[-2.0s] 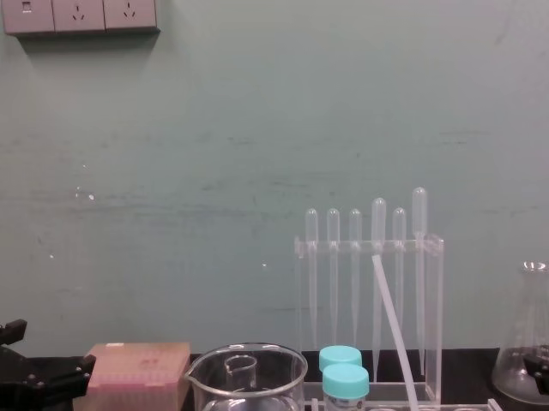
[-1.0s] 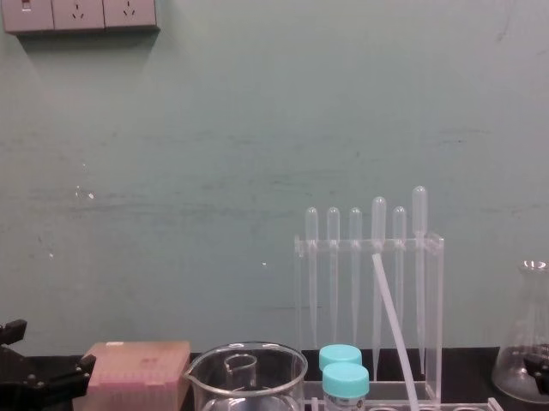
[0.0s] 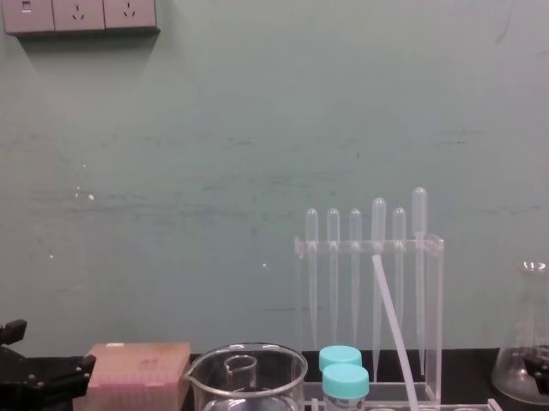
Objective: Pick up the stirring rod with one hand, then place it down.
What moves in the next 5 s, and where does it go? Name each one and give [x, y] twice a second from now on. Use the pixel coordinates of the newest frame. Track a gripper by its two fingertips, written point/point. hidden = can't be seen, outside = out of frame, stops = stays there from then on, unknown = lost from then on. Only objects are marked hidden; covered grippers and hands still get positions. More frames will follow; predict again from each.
white plastic stirring rod: [406, 370] [406, 370] [406, 370] [406, 370] [406, 370] [406, 370] [406, 370] [406, 369] [413, 351] [434, 267] [456, 174]
right black gripper: [526, 363]/[547, 333] [527, 364]/[547, 334] [482, 330]/[534, 302] [419, 313]/[467, 289] [368, 315]/[414, 292] [352, 312]/[398, 291] [358, 308]/[390, 293] [370, 304]/[386, 296] [387, 285]/[394, 281] [418, 199]/[425, 197] [446, 107]/[453, 105]

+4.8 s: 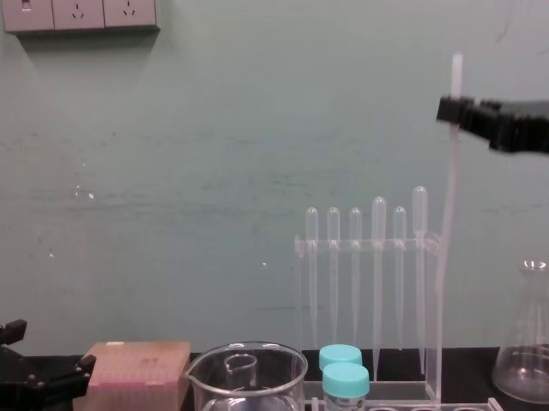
white plastic stirring rod: [451, 177] [463, 170] [467, 171] [466, 178] [465, 185] [463, 191] [459, 197] [453, 203] [448, 209] [441, 227] [432, 264]
right black gripper: [441, 110]/[448, 108] [453, 103]/[460, 101] [457, 104]/[464, 102] [456, 111]/[463, 109] [455, 117]/[462, 116] [452, 124]/[459, 122] [447, 130]/[454, 128] [441, 137]/[448, 134] [435, 143]/[442, 141] [427, 162]/[434, 159] [416, 198]/[423, 196]

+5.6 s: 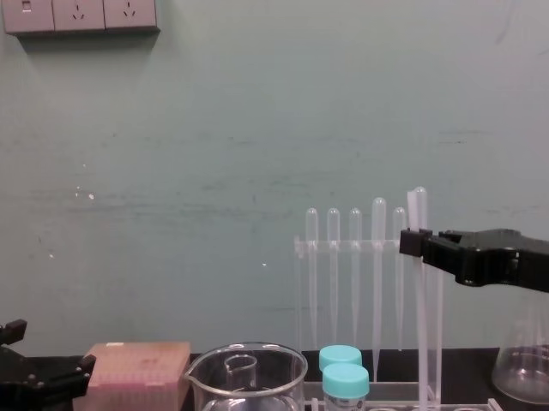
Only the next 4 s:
white plastic stirring rod: [421, 309] [423, 331] [419, 356] [419, 363] [411, 369] [402, 376] stops
right black gripper: [402, 242]/[409, 240] [404, 266]/[411, 264] [396, 289]/[403, 287] [397, 298]/[404, 295] [387, 301]/[410, 290] [377, 304]/[416, 286] [412, 308]/[458, 287] outside outside

